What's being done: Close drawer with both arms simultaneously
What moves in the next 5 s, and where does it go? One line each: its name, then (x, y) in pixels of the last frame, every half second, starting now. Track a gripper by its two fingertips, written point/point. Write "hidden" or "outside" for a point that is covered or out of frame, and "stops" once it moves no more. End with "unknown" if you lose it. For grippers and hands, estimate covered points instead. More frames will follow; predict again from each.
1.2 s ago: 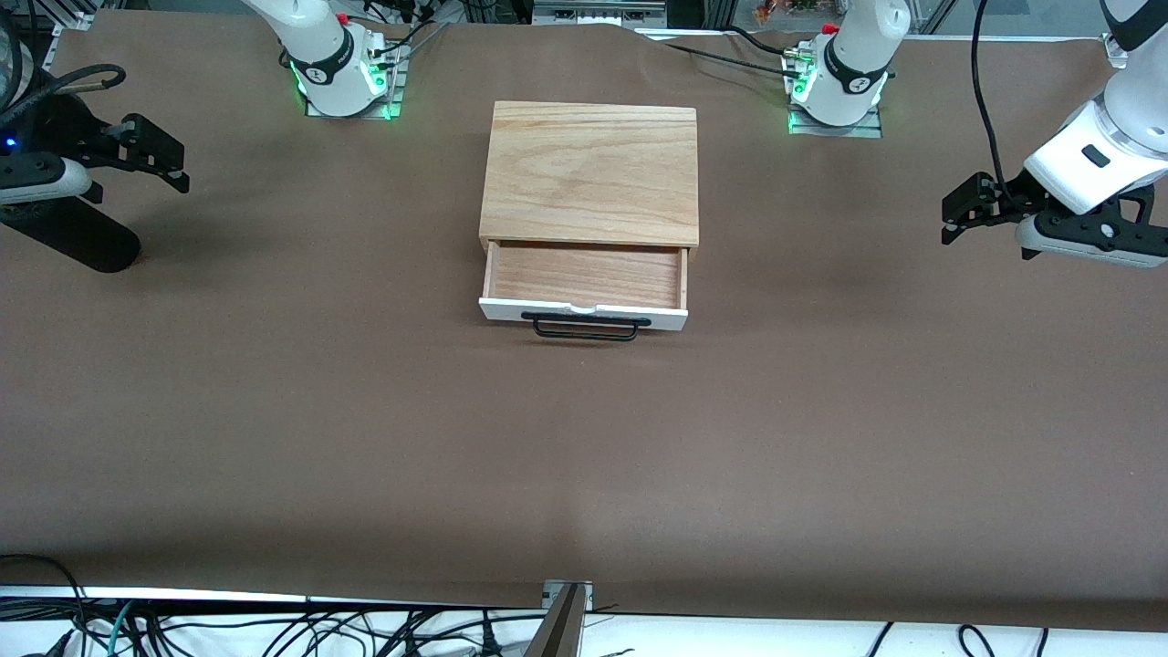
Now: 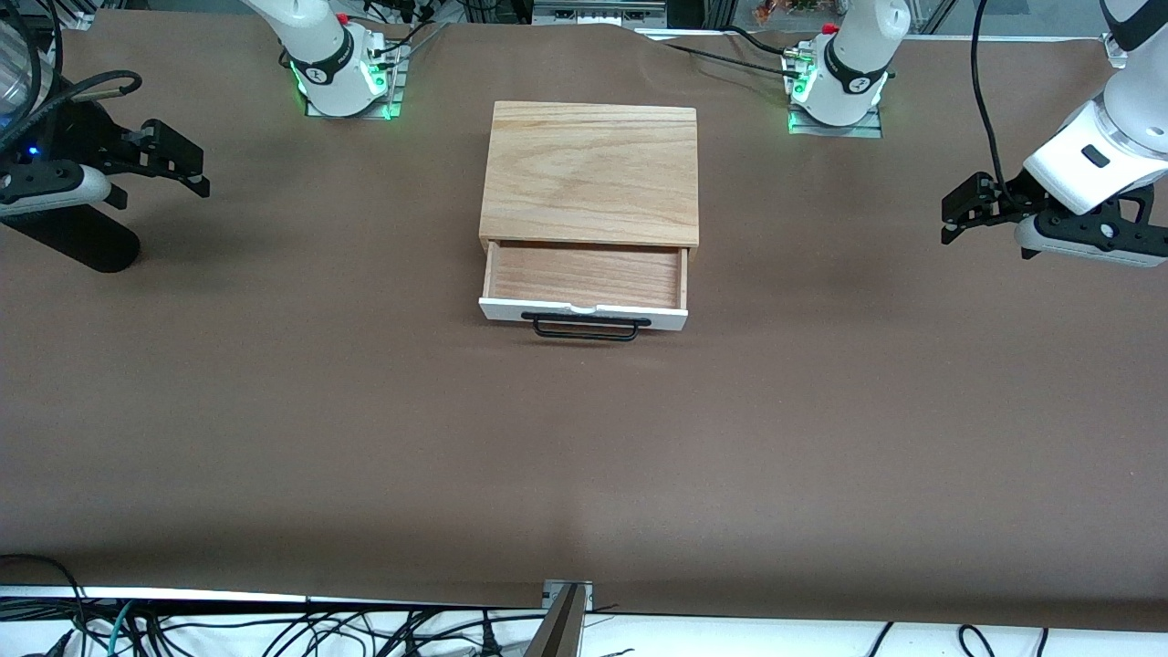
robot's left gripper: (944, 238)/(1018, 251) (944, 238)/(1018, 251) (944, 237)/(1018, 249) (942, 235)/(1016, 248) (941, 234)/(1014, 248) (940, 234)/(1014, 247) (936, 231)/(1009, 244) (821, 261)/(881, 280) (688, 333)/(742, 352) (644, 348)/(694, 366) (628, 327)/(677, 347)
robot's right gripper: (128, 202)/(203, 191) (125, 202)/(201, 192) (126, 202)/(201, 191) (128, 202)/(203, 191) (129, 202)/(204, 191) (130, 202)/(205, 191) (154, 211)/(226, 199) (313, 287)/(370, 269) (429, 333)/(476, 319) (487, 347)/(532, 334) (495, 338)/(540, 326)

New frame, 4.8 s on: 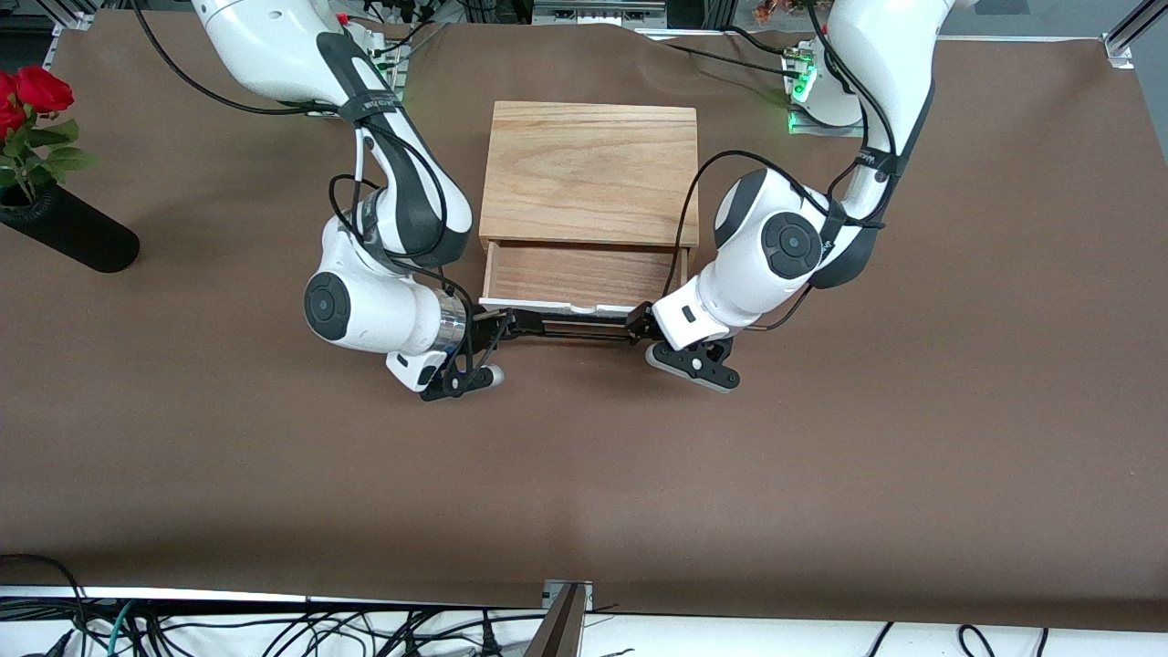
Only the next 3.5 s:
white-fronted wooden drawer: (586, 270) (586, 263) (587, 241) (589, 223) stops
robot's left gripper: (633, 340)/(682, 360) (628, 316)/(675, 335) (623, 297)/(670, 315) (627, 266)/(673, 283) (630, 255)/(675, 272) (648, 272)/(695, 287) (745, 293)/(800, 307) (882, 250)/(948, 271)
robot's right gripper: (495, 344)/(540, 331) (494, 328)/(538, 317) (494, 300)/(538, 291) (493, 268)/(538, 259) (495, 260)/(539, 251) (441, 283)/(487, 274) (290, 296)/(351, 286) (170, 285)/(243, 270)

